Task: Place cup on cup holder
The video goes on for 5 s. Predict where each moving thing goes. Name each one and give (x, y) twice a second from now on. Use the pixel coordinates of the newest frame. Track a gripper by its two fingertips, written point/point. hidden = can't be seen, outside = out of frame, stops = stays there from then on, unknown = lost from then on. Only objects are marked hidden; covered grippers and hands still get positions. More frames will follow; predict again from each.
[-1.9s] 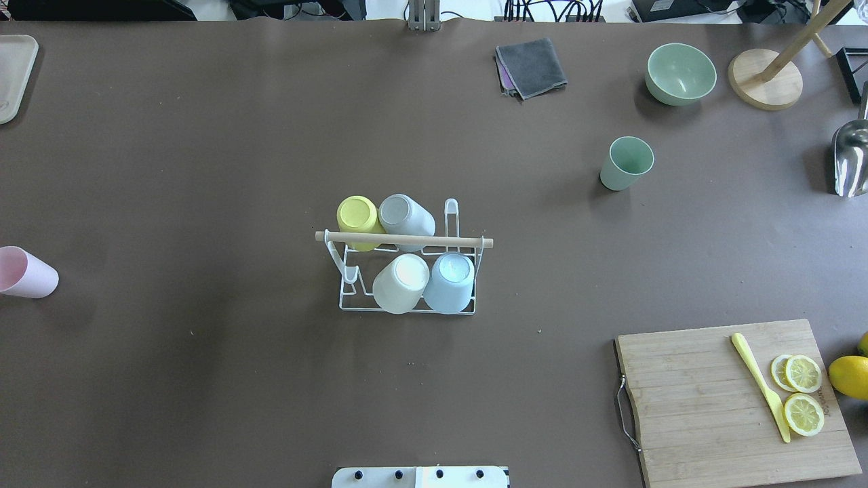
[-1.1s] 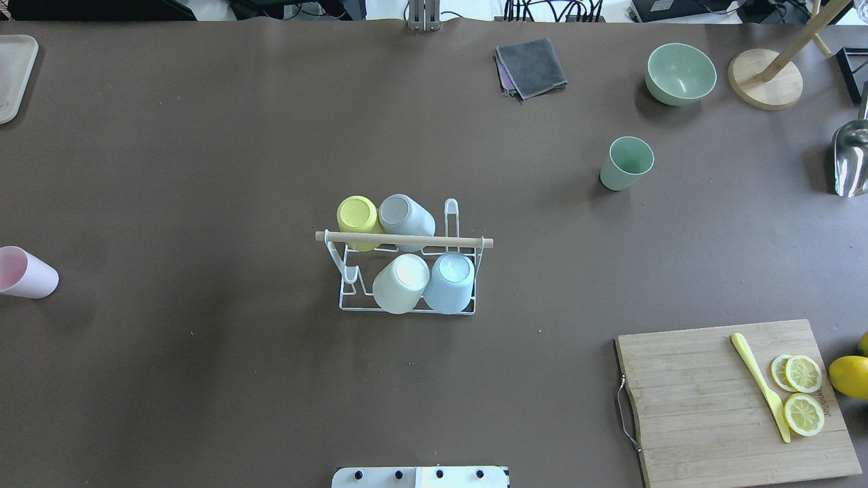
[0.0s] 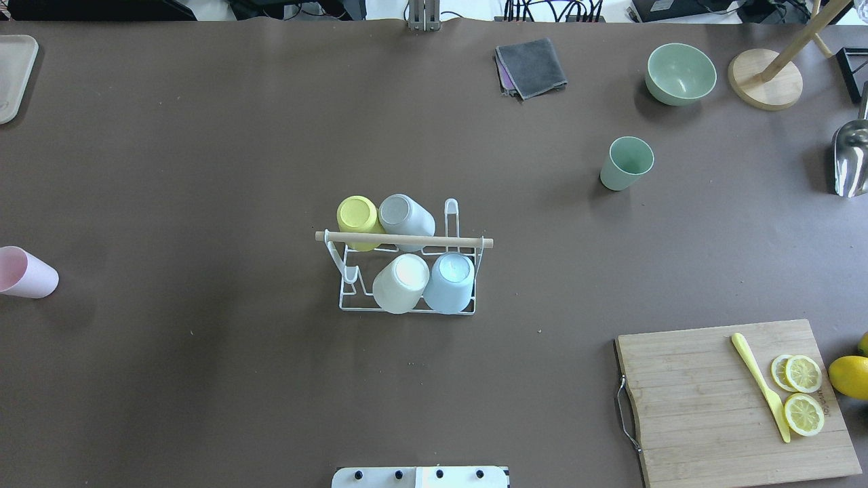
robot's left gripper: outside outside outside outside outside outside outside outside outside/(2, 256) outside/(19, 250) outside/(30, 260)
robot's right gripper: outside outside outside outside outside (818, 173)/outside (725, 167)/(778, 165) (677, 109)/(730, 109) (645, 74)/(695, 69) (632, 71)/(679, 63) (613, 85)/(656, 72)

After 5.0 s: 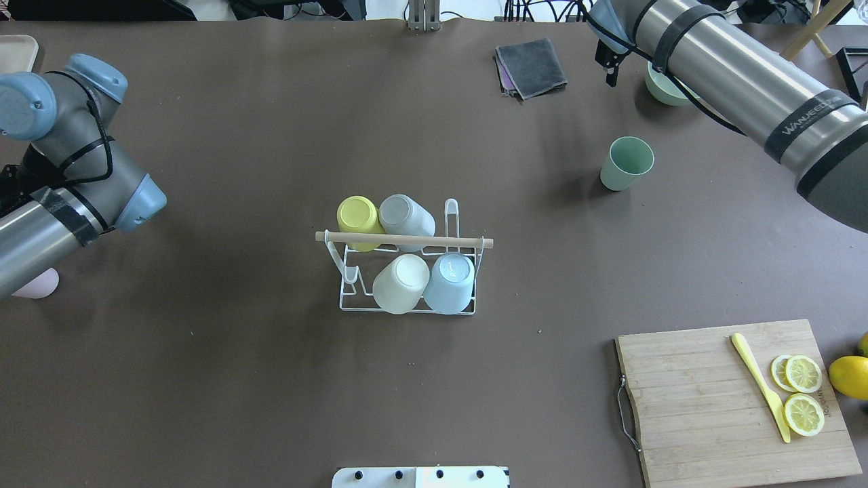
pink cup: (24, 272) (24, 272) (24, 272) hidden hidden hidden hidden (35, 264) (75, 267) (157, 243) (228, 230)
mint green cup: (627, 163) (627, 163) (627, 163) (627, 163) (627, 163) (627, 163) (627, 163) (625, 164) hidden (612, 101) (600, 78)
robot's left gripper: outside/(29, 260) outside/(28, 266) outside/(27, 271) outside/(24, 279) outside/(17, 286) outside/(6, 293) outside outside/(15, 278) (44, 263)/(63, 288) (143, 237)/(160, 264) (226, 227)/(244, 258)
robot's right gripper: (613, 87)/(655, 74) (604, 115)/(644, 100) (594, 135)/(634, 120) (588, 159)/(627, 143) (593, 175)/(630, 156) (604, 182)/(640, 161) (601, 188)/(636, 167) (606, 187)/(632, 171) (611, 158)/(638, 142) (589, 118)/(617, 102) (575, 93)/(604, 79)

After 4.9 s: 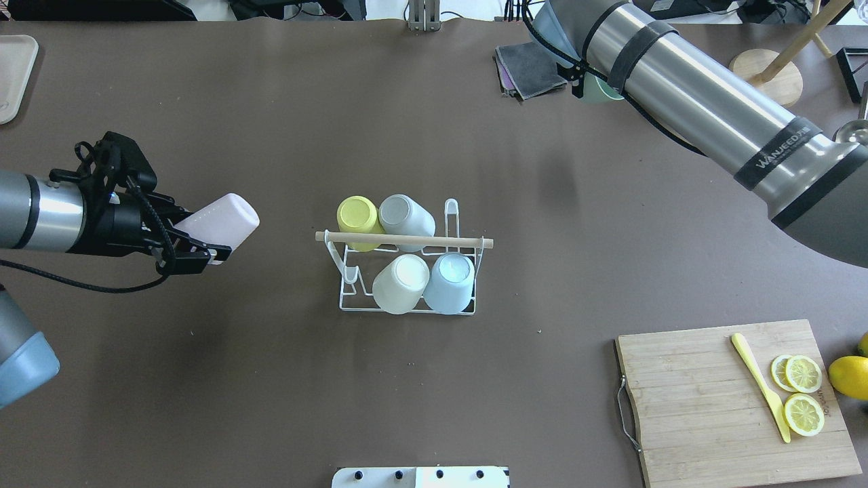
pink cup: (220, 228) (267, 242) (310, 255) (321, 252) (331, 249) (339, 249) (341, 254) (342, 258) (345, 261) (346, 265) (348, 277)
mint green cup: (602, 77) (588, 79) (573, 83) (553, 96) (532, 109) (510, 117) (485, 116) (458, 124) (440, 149) (434, 174) (438, 185)
robot's left gripper: (218, 226)/(236, 255) (248, 238)/(271, 272) (306, 251)/(336, 282) (322, 258)/(356, 286) (320, 245)/(356, 270) (330, 242)/(366, 266) (331, 249)/(366, 273) (332, 252)/(366, 275) (335, 255)/(369, 277) (335, 259)/(370, 281) (327, 259)/(374, 288)
robot's right gripper: (577, 95)/(606, 80) (569, 88)/(596, 73) (545, 85)/(569, 72) (525, 95)/(547, 81) (515, 96)/(534, 81) (486, 133)/(500, 114) (469, 127)/(480, 108) (439, 112)/(455, 93) (420, 146)/(437, 126) (414, 175)/(429, 154) (421, 186)/(436, 164)

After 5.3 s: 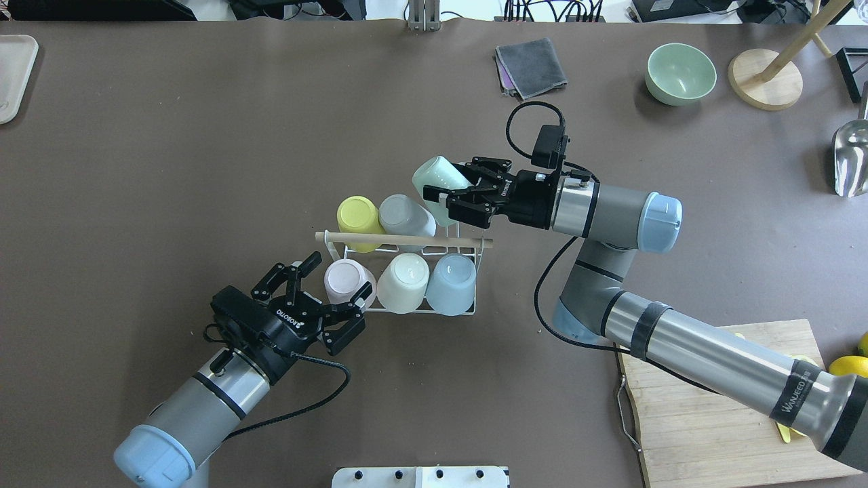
mint green cup: (443, 190) (451, 193) (455, 207) (457, 218) stops
robot's left gripper: (314, 257)/(361, 286) (256, 271)/(300, 303) (205, 267)/(246, 293) (91, 225)/(138, 238) outside/(22, 204) outside outside outside outside outside outside
robot's right gripper: (426, 188)/(440, 167) (432, 190)/(446, 168) (445, 184)/(463, 155) (474, 114)/(495, 89) (493, 77)/(525, 64) (541, 99)/(580, 99) (643, 168)/(687, 173) (755, 232)/(809, 232) outside outside outside

